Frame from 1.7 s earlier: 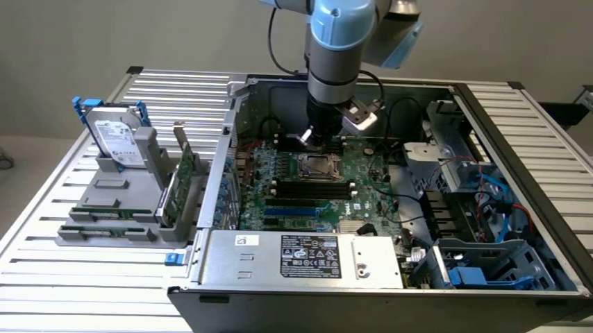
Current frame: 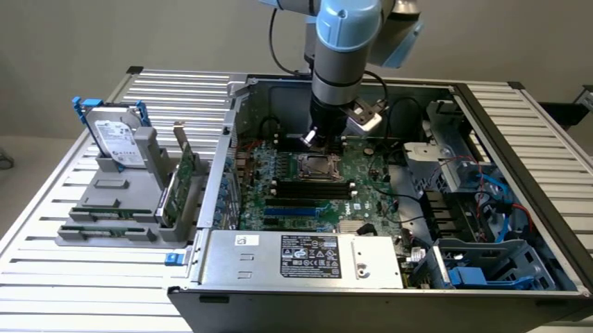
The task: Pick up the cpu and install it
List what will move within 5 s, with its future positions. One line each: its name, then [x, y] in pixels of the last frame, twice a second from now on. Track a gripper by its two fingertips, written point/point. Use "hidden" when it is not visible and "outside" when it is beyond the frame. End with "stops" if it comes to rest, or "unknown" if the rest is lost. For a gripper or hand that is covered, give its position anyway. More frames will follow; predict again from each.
gripper: [323, 152]/[324, 152] [323, 152]/[323, 152] [323, 151]/[323, 151] [323, 151]/[323, 151] [323, 151]/[323, 151] [324, 151]/[324, 151] [324, 151]/[324, 150] [324, 150]/[324, 150] [324, 148]/[325, 148] [317, 142]/[318, 141] [312, 140]/[312, 140]

